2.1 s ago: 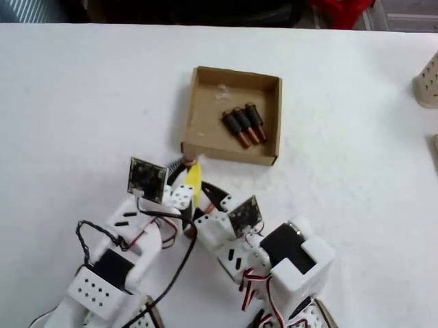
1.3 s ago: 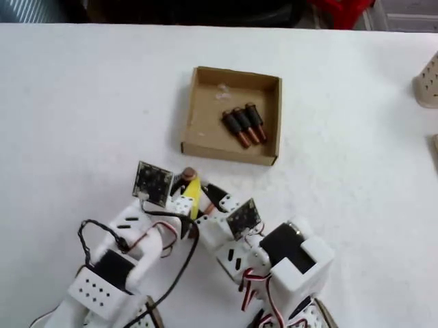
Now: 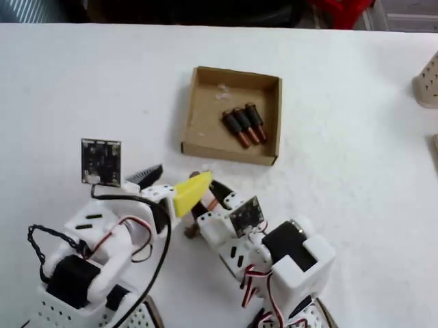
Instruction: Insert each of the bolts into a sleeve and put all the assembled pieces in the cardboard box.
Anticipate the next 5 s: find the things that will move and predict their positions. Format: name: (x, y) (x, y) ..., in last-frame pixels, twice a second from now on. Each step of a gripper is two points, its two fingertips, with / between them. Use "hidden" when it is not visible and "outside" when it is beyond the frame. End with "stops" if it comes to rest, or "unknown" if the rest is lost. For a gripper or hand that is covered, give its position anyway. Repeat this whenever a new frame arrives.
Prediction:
copper bolt: (196, 187) (196, 187) (209, 175) (233, 157) (253, 137) (260, 114) (264, 105) (265, 118) (264, 124) (265, 124) hidden
black sleeve: (196, 189) (196, 189) (208, 177) (233, 159) (252, 137) (260, 111) (264, 96) hidden (264, 118) (265, 118) hidden
left gripper: (162, 165)/(211, 173) (125, 172)/(131, 172) (102, 173)/(108, 172) (101, 186)/(107, 186) (104, 198)/(110, 198) (106, 204)/(113, 204) (107, 207)/(114, 207) stops
right gripper: (189, 185)/(203, 179) (189, 185)/(203, 179) (201, 173)/(216, 168) (225, 156)/(241, 153) (244, 137)/(260, 134) (252, 112)/(267, 110) (257, 102)/(272, 100) (257, 113)/(272, 111) (257, 117)/(272, 115) (259, 105)/(277, 102) (241, 136)/(258, 131)

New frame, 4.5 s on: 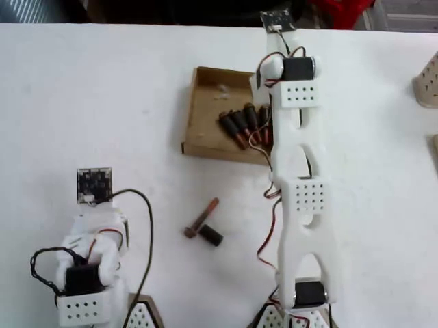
left gripper: (109, 208)/(116, 208) (109, 208)/(116, 208) (109, 208)/(116, 208) (109, 208)/(116, 208) (109, 208)/(116, 208) (110, 208)/(117, 208) (112, 208)/(118, 208) (113, 208)/(120, 208) (132, 205)/(144, 206) (150, 202)/(168, 203) (166, 210)/(185, 213)
right gripper: (259, 105)/(277, 102) (241, 136)/(258, 131) (227, 167)/(242, 159) (218, 197)/(231, 188) (210, 228)/(219, 217) (219, 232)/(228, 222) (241, 218)/(252, 211) (262, 204)/(275, 200) (266, 203)/(279, 198) (269, 201)/(282, 196) (272, 201)/(285, 196)

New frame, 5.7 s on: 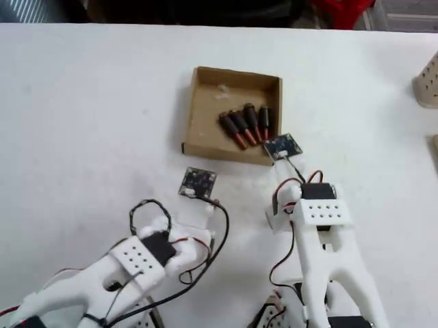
copper bolt: (201, 219) (195, 206) (184, 185) (184, 183) (185, 181) (185, 179) (183, 185) (166, 189) (149, 187) (136, 184) (130, 179)
left gripper: (188, 225)/(207, 232) (178, 208)/(186, 217) (165, 180)/(171, 191) (165, 180)/(177, 184) (165, 180)/(183, 177) (165, 180)/(189, 169) (168, 182)/(184, 173) (155, 180)/(166, 175) (140, 176)/(152, 173) (129, 171)/(142, 171) (124, 166)/(137, 166)
right gripper: (275, 202)/(288, 197) (275, 202)/(288, 197) (275, 202)/(288, 197) (273, 204)/(286, 199) (271, 206)/(284, 201) (269, 208)/(282, 203) (269, 208)/(282, 203) (269, 208)/(282, 203) (266, 204)/(279, 199) (262, 197)/(275, 192) (243, 179)/(258, 174)

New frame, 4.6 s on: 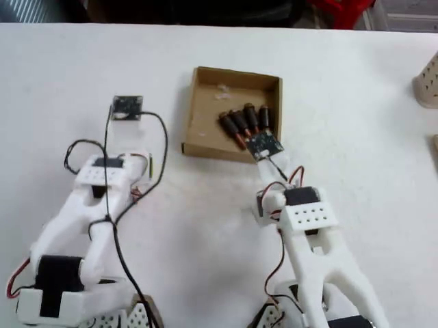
copper bolt: (133, 183) (129, 177) (129, 176) (129, 176) (129, 176) hidden (152, 146) (172, 142) (177, 149) (198, 166) (194, 164)
black sleeve: hidden (242, 167) (222, 166) (210, 167) (206, 169) (199, 174) (199, 174) (199, 176) stops
left gripper: (127, 170)/(140, 170) (123, 165)/(136, 165) (122, 164)/(135, 164) (122, 164)/(135, 164) (122, 164)/(135, 164) (122, 154)/(135, 154) (147, 133)/(162, 133) (164, 134)/(179, 135) (168, 142)/(184, 144) (190, 157)/(206, 161) (185, 155)/(201, 158)
right gripper: (261, 195)/(274, 191) (239, 175)/(254, 170) (214, 169)/(229, 163) (202, 169)/(217, 163) (198, 171)/(213, 165) (191, 176)/(207, 169) (191, 176)/(207, 169) (191, 178)/(207, 171) stops

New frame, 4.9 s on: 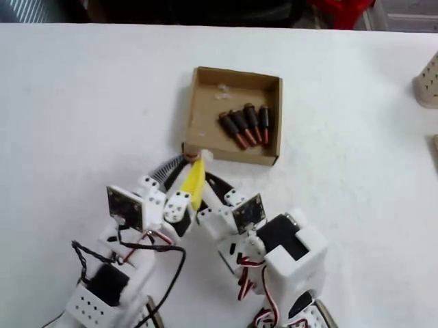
copper bolt: (194, 165) (192, 162) (189, 159) (184, 156) (184, 151) (189, 153) (192, 167) (193, 176) (194, 178) stops
black sleeve: (197, 176) (196, 179) (195, 181) (195, 182) (195, 182) hidden (195, 182) stops
left gripper: (185, 155)/(201, 159) (183, 153)/(198, 157) (179, 151)/(195, 154) (175, 147)/(191, 150) (176, 141)/(192, 144) (181, 144)/(196, 147) (184, 159)/(199, 162) (185, 168)/(200, 171) (186, 169)/(231, 189) (180, 174)/(237, 201) (180, 174)/(237, 201)

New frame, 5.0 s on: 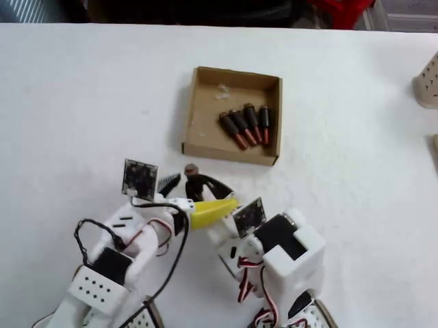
copper bolt: (194, 180) (195, 179) (196, 178) (199, 176) (212, 166) (225, 156) (243, 145) (260, 131) (261, 113) hidden hidden
black sleeve: (195, 186) (196, 185) (197, 184) (200, 181) (213, 171) (226, 161) (243, 149) (259, 139) hidden hidden hidden
left gripper: (180, 174)/(237, 201) (158, 172)/(209, 188) (135, 169)/(181, 176) (117, 170)/(155, 169) (112, 184)/(138, 183) (108, 197)/(120, 197) (106, 204)/(113, 204) stops
right gripper: (188, 183)/(203, 177) (188, 182)/(203, 176) (189, 181)/(204, 175) (192, 178)/(207, 172) (205, 168)/(220, 163) (217, 157)/(233, 153) (235, 147)/(251, 144) (252, 134)/(268, 132) (255, 116)/(269, 113) (256, 120)/(271, 117) (263, 120)/(280, 117)

